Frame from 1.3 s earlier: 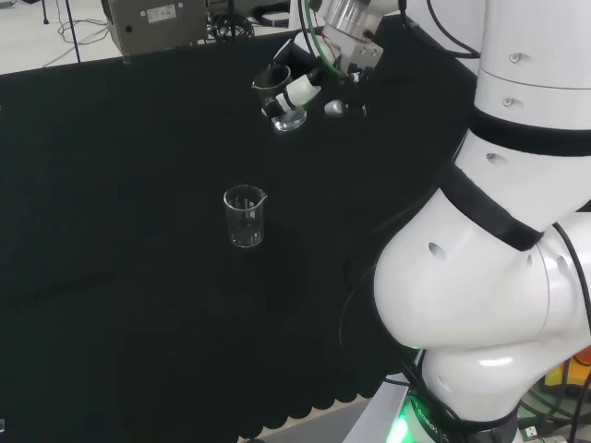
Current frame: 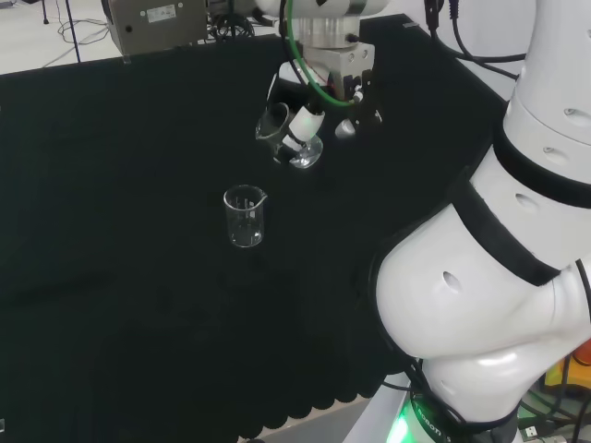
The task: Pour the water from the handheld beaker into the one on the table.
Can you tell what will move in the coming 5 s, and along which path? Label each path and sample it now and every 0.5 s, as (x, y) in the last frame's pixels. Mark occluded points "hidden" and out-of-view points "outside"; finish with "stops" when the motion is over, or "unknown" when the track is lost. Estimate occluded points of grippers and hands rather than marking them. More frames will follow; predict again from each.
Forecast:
clear glass beaker: (289, 137) (286, 154) (284, 172) (280, 173) (276, 174) stops
robot's hand: (271, 143) (261, 154) (267, 180) (266, 184) (262, 187) stops

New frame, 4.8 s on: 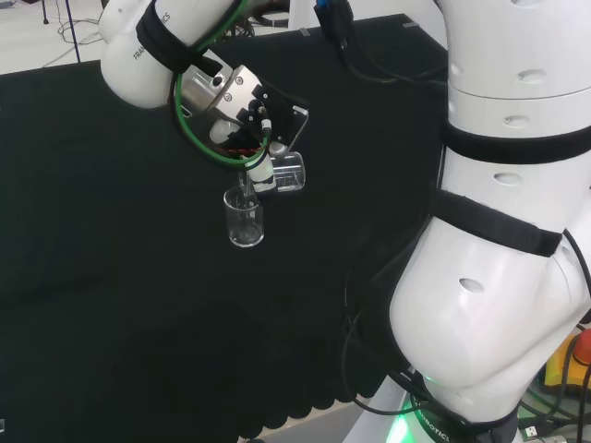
clear glass beaker: (273, 174) (271, 174) (270, 174) (269, 173) (268, 172) (268, 171) (267, 170) (267, 168) (268, 165) (270, 159) (272, 153)
robot's hand: (262, 187) (261, 188) (260, 188) (259, 187) (259, 185) (258, 185) (256, 185) (257, 183) (257, 180) (259, 174) (258, 166)

